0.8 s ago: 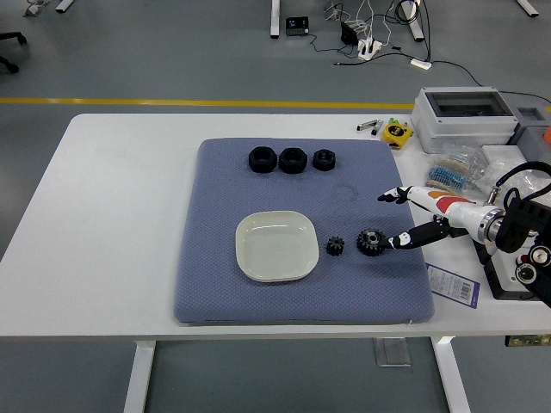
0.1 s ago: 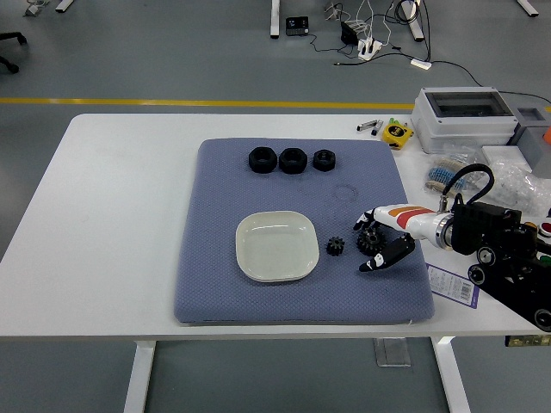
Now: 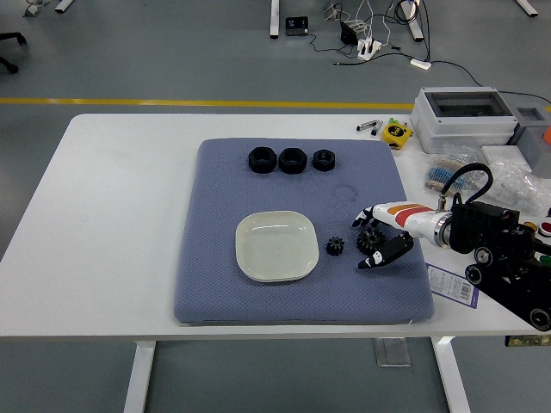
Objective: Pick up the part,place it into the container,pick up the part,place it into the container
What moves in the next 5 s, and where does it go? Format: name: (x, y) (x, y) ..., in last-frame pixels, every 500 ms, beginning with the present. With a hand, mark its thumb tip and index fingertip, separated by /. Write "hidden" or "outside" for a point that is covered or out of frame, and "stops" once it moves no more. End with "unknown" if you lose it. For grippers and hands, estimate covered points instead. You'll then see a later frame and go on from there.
large black gear: (371, 242) (373, 242) (369, 238) (327, 228) (305, 236) (293, 246) stops
white and black robot hand: (359, 266)/(352, 225) (370, 260)/(361, 233) (369, 254)/(358, 231) (331, 247)/(314, 221) (310, 253)/(286, 223) (299, 262)/(263, 221) (320, 245)/(282, 194) (344, 257)/(313, 213) (342, 263)/(316, 225) (344, 254)/(328, 237) (346, 245)/(331, 241)

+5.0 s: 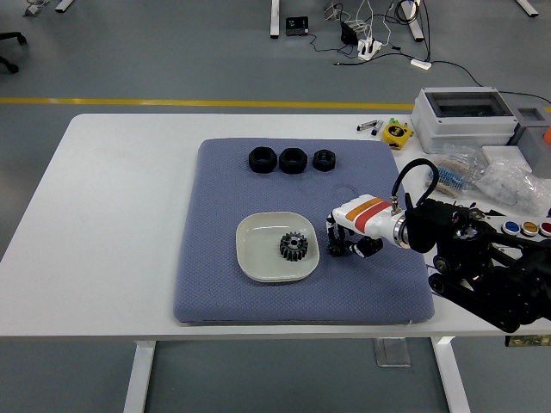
small black gear: (337, 247) (343, 237) (339, 224) (313, 229) (293, 234) (295, 233) stops
white and black robot hand: (346, 245)/(331, 241) (354, 236)/(337, 231) (350, 220)/(333, 218) (322, 228)/(304, 223) (301, 235)/(280, 224) (305, 239)/(276, 206) (299, 226)/(275, 184) (287, 192)/(277, 140) (315, 145)/(308, 115) (391, 112)/(361, 120) (403, 130)/(374, 140)

